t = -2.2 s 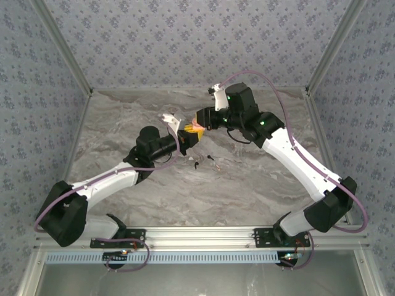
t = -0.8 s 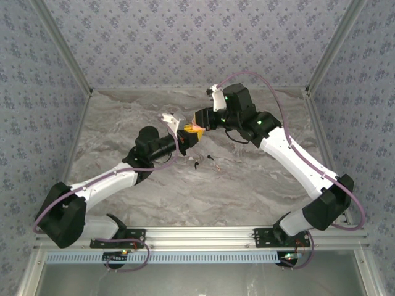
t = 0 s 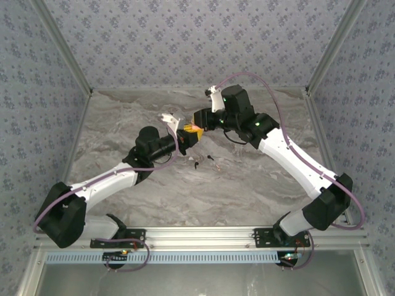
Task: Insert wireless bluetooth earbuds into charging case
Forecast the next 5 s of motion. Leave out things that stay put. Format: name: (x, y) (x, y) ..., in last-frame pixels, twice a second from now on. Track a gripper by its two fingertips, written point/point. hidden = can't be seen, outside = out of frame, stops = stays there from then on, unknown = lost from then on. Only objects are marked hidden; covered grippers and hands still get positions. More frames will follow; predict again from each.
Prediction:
robot's right gripper: (194, 117)/(197, 117) (194, 118)/(197, 118) (195, 123)/(198, 122) (193, 124)/(201, 122) (214, 122)/(225, 120) (226, 150)/(236, 149) (218, 169)/(225, 167) (213, 175)/(215, 174) (218, 171)/(221, 171) (224, 163)/(226, 163) (223, 157)/(230, 156)

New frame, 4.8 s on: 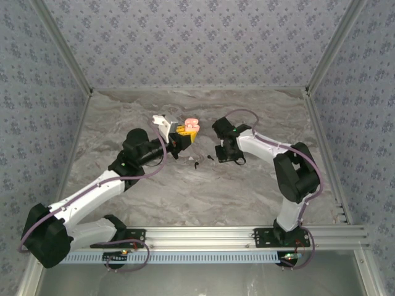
pink earbud: hidden hidden (226, 154) (226, 154) hidden (218, 152) stops
robot's right gripper: (223, 160)/(228, 159) (221, 151)/(229, 151) (227, 147)/(230, 147) (229, 150)/(231, 150) (230, 154)/(232, 154) (223, 152)/(228, 151) (213, 150)/(222, 149) (214, 149)/(221, 149) (215, 149)/(222, 149) stops

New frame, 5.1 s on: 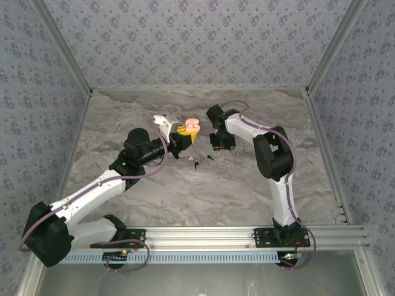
pink charging case: (193, 125) (196, 126) (200, 127) (202, 128) (204, 129) stops
pink earbud: (190, 126) (194, 127) (197, 127) (200, 128) (202, 129) stops
robot's left gripper: (193, 129)/(195, 131) (194, 129)/(196, 130) (200, 131)/(201, 132) (203, 132)/(205, 133) (206, 135)/(208, 136) stops
robot's right gripper: (218, 150)/(222, 149) (227, 143)/(231, 143) (228, 129)/(231, 128) (222, 125)/(226, 125) (213, 123)/(217, 122) (209, 122)/(213, 121) (208, 122)/(211, 121) stops

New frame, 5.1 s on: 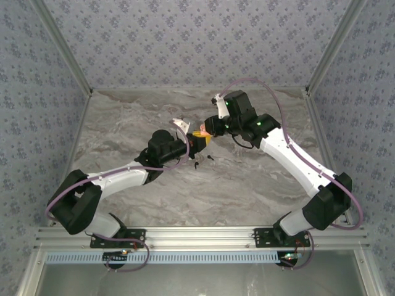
pink earbud: hidden hidden hidden (209, 129) (212, 131) (214, 133) (215, 133) (216, 133) hidden hidden hidden
robot's left gripper: (207, 134)/(209, 135) (207, 134)/(209, 135) (207, 134)/(209, 136) (206, 132)/(208, 134) (211, 134)/(212, 136) (212, 135)/(213, 137) (213, 136)/(214, 138) (213, 135)/(214, 137) (211, 134)/(213, 136) (209, 130)/(210, 132) (200, 123)/(202, 123)
robot's right gripper: (206, 125)/(210, 124) (206, 126)/(211, 125) (209, 124)/(216, 123) (223, 125)/(228, 124) (220, 125)/(222, 125) (216, 124)/(217, 123) (216, 122)/(217, 122) (216, 125)/(217, 124) (215, 127)/(216, 126) (216, 132)/(218, 132) (234, 138)/(237, 138)

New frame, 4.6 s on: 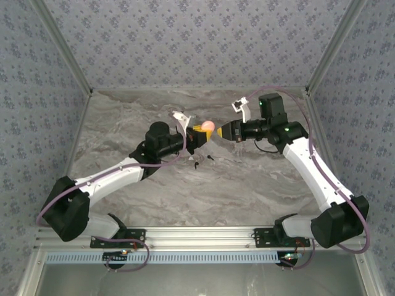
pink charging case: (208, 127) (204, 125) (199, 124) stops
robot's left gripper: (208, 129)/(209, 130) (198, 122)/(200, 122) (197, 126)/(199, 125) (200, 123)/(202, 122) (199, 126)/(201, 125) (195, 126)/(204, 123) (182, 120)/(194, 118) (159, 124)/(176, 123) (159, 135)/(176, 135) (163, 137)/(178, 137) (167, 138)/(176, 138)
robot's right gripper: (218, 132)/(220, 131) (235, 141)/(238, 141) (238, 151)/(241, 151) (238, 154)/(242, 154) (239, 155)/(242, 155) (238, 155)/(242, 155) (239, 155)/(243, 155) stops

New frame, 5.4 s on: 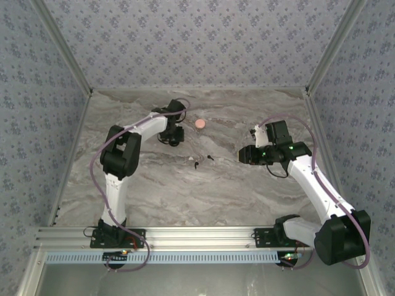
black charging case: (174, 142) (192, 144) stops
robot's left gripper: (171, 138)/(180, 139) (189, 141)/(198, 142) (188, 141)/(203, 142) (173, 135)/(187, 132) (173, 148)/(183, 142) (179, 149)/(186, 144) (184, 147)/(190, 142) (187, 145)/(192, 141) stops
robot's right gripper: (239, 157)/(245, 158) (240, 159)/(245, 159) (238, 160)/(244, 161) (226, 151)/(232, 152) (205, 139)/(209, 140) (200, 139)/(203, 140) (199, 141)/(202, 142) stops

